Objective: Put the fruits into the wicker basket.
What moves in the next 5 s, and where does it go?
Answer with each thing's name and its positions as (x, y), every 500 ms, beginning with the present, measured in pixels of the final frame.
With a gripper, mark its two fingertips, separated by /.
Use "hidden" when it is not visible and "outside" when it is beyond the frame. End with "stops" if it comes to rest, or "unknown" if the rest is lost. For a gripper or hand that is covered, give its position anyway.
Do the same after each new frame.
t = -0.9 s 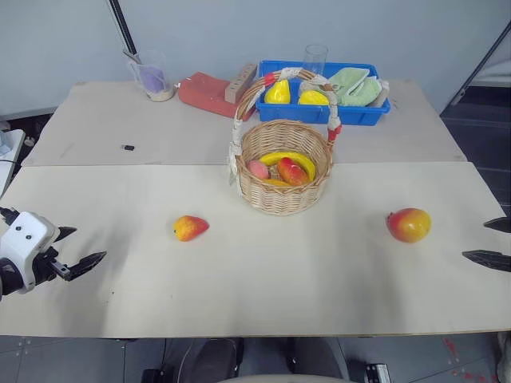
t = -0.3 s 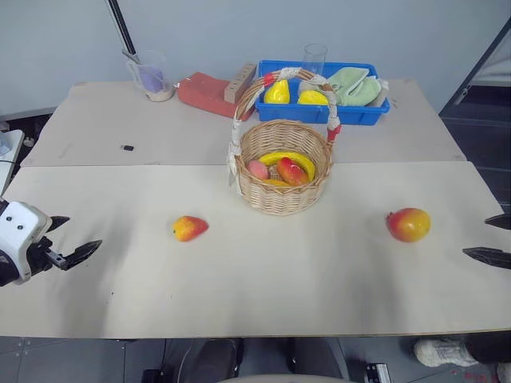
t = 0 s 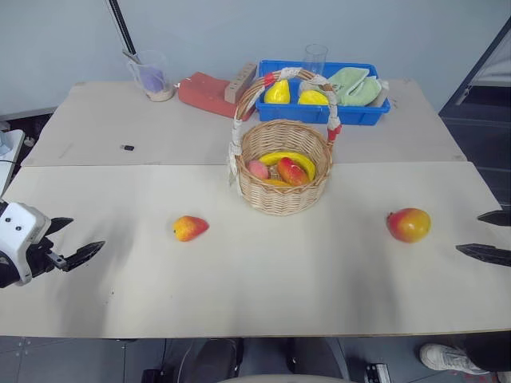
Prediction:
small red-yellow pear: (190, 228) (190, 228) (190, 228) (191, 225) (265, 168) (287, 165) (282, 168) (279, 168) (277, 168) stops
large red-yellow pomegranate: (410, 225) (410, 225) (410, 225) (410, 225) (416, 228) (419, 229) (415, 226) (409, 223) (404, 220) (331, 178) (297, 164)
left gripper: (74, 219)/(105, 241) (136, 216)/(161, 239) (192, 216)/(208, 237) (199, 215)/(211, 227) (273, 152)/(282, 173) (300, 130)/(316, 163) (308, 162)/(313, 208) (300, 177)/(302, 225) (288, 186)/(290, 232) (252, 169)/(261, 211) (231, 158)/(246, 196)
right gripper: (477, 218)/(455, 247) (415, 198)/(403, 236) (362, 192)/(357, 239) (359, 196)/(354, 241) (385, 182)/(369, 226) (395, 172)/(372, 213) (425, 196)/(396, 223) (423, 205)/(396, 227) (411, 208)/(389, 227) (336, 167)/(317, 190) (300, 142)/(278, 168)

